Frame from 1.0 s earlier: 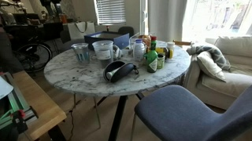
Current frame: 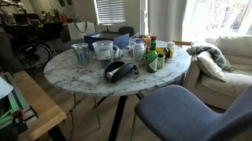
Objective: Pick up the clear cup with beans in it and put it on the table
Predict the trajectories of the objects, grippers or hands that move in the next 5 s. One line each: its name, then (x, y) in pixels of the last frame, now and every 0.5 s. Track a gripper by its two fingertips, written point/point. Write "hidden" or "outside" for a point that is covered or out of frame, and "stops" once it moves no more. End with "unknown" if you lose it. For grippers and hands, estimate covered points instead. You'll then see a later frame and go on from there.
clear cup with beans: (104, 56) (104, 56) (104, 56) (104, 56) (104, 56) (104, 56) (104, 56) (104, 56) (105, 55) (105, 55) (105, 49)
gripper: (72, 5)/(65, 7) (83, 3)/(76, 6) (92, 15)/(85, 15) (93, 19)/(86, 18) (90, 35)/(85, 32) (97, 40)/(93, 37) (104, 44)/(101, 41) (108, 48)/(106, 45) (108, 46)/(108, 45) (108, 45)/(108, 45) (106, 40)/(106, 39)

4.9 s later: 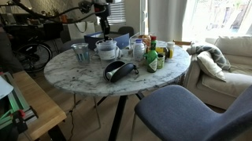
clear cup with beans: (106, 50) (103, 44) (97, 35) (91, 25) (78, 21) (68, 24) (59, 27) (59, 29) (66, 36) (73, 43) (76, 48)
gripper: (106, 40)/(106, 40) (103, 36)/(102, 36) (96, 25)/(95, 25) (90, 12)/(89, 12) (77, 9)/(76, 9) (61, 13)/(60, 13) (53, 17)/(52, 17) (54, 18)/(53, 17) (65, 26)/(64, 26) (71, 36)/(71, 36) (76, 39)/(76, 39)

